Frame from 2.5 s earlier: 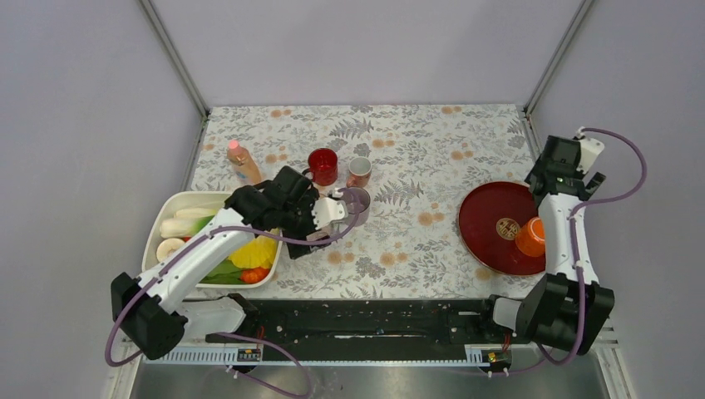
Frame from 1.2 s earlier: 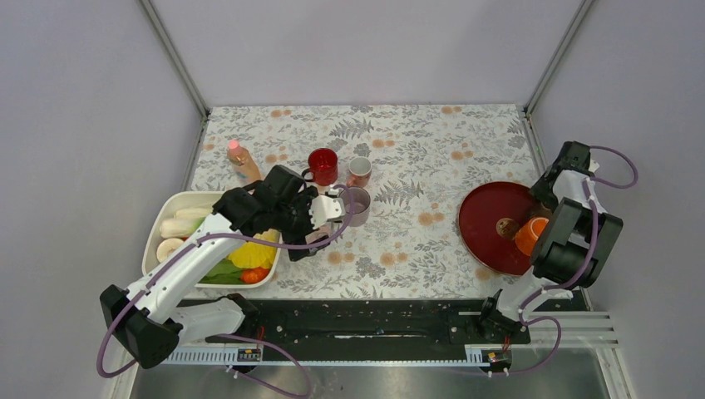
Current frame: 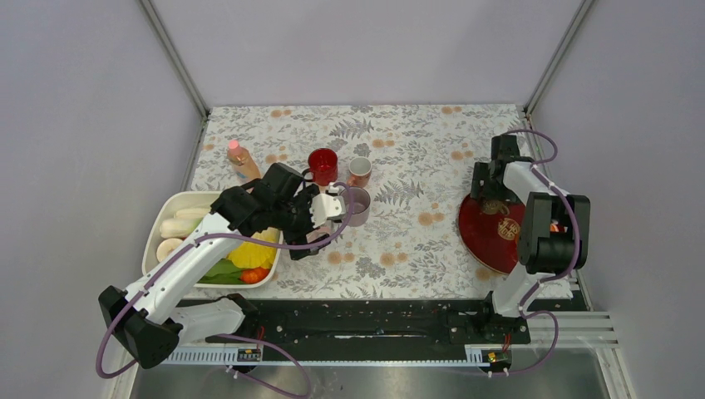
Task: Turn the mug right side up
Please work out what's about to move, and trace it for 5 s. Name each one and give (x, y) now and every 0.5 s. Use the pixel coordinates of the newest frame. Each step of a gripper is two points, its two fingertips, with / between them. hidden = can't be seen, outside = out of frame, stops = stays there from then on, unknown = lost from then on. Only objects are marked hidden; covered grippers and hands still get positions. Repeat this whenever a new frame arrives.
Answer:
dark brown mug: (492, 204) (492, 204) (492, 204) (492, 202) (491, 199) (490, 194) (474, 171) (424, 146) (378, 151) (362, 152) (351, 149)
robot's left gripper: (311, 219)/(318, 252) (312, 216)/(319, 250) (312, 213)/(319, 249) (313, 214)/(320, 249) (313, 214)/(320, 248) (312, 213)/(320, 247) (317, 201)/(326, 236) (334, 173)/(346, 201) (357, 155)/(363, 174) (362, 163)/(362, 164) (342, 162)/(343, 164)
robot's right gripper: (479, 200)/(508, 203) (480, 199)/(508, 188) (488, 221)/(502, 210) (492, 214)/(506, 202) (500, 213)/(513, 202) (503, 207)/(503, 207) (500, 183)/(500, 183) (427, 159)/(427, 159) (374, 170)/(374, 170) (359, 168)/(359, 168) (370, 198)/(393, 173)

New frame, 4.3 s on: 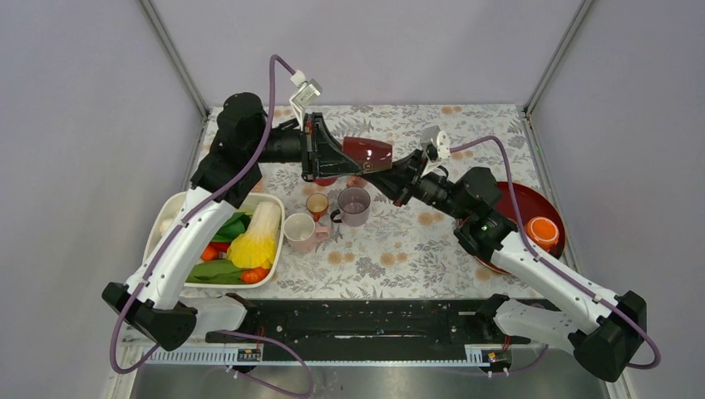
dark brown mug: (367, 154) (351, 149) hidden hidden hidden hidden hidden (351, 245) stops
orange mug: (541, 234) (541, 234) hidden hidden (531, 238) (514, 233) (494, 228) (481, 224) stops
robot's left gripper: (362, 165)/(362, 166) (352, 158)/(353, 160) (346, 245)/(347, 248) (347, 260)/(347, 263) (348, 250)/(347, 270) (347, 236)/(347, 263) (338, 221)/(342, 247) (339, 222)/(342, 249) (337, 225)/(340, 251) (337, 223)/(340, 250) (340, 215)/(345, 242)
robot's right gripper: (362, 170)/(362, 170) (355, 189)/(374, 163) (441, 172)/(476, 167) (499, 187)/(535, 197) (538, 206)/(566, 228) (536, 211)/(558, 235) (484, 199)/(509, 212) (514, 196)/(534, 220) (503, 211)/(508, 238) (500, 214)/(501, 222) (492, 198)/(492, 198)

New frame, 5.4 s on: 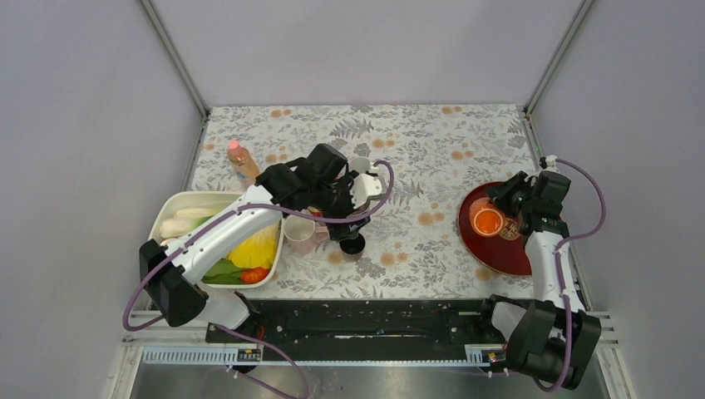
orange mug: (486, 218) (464, 199) (457, 193) (452, 189) (446, 187) (438, 188) (407, 234) (392, 240) (388, 236) stops
robot's left gripper: (350, 209)/(357, 236) (404, 180)/(410, 206) (437, 179)/(440, 193) (445, 188)/(443, 193) (451, 186)/(450, 185) (446, 192)/(447, 192) (410, 248)/(410, 251) (385, 252)/(386, 255) (391, 214)/(397, 248) (270, 147)/(303, 165) (225, 210)/(259, 208)
robot's right gripper: (486, 190)/(488, 191) (461, 173)/(462, 173) (454, 166)/(455, 166) (454, 162)/(454, 162) (454, 160)/(455, 159) (453, 162)/(472, 162) (495, 178)/(525, 195) (500, 186)/(531, 203) (491, 191)/(521, 206) (475, 204)/(502, 215) (483, 203)/(510, 216)

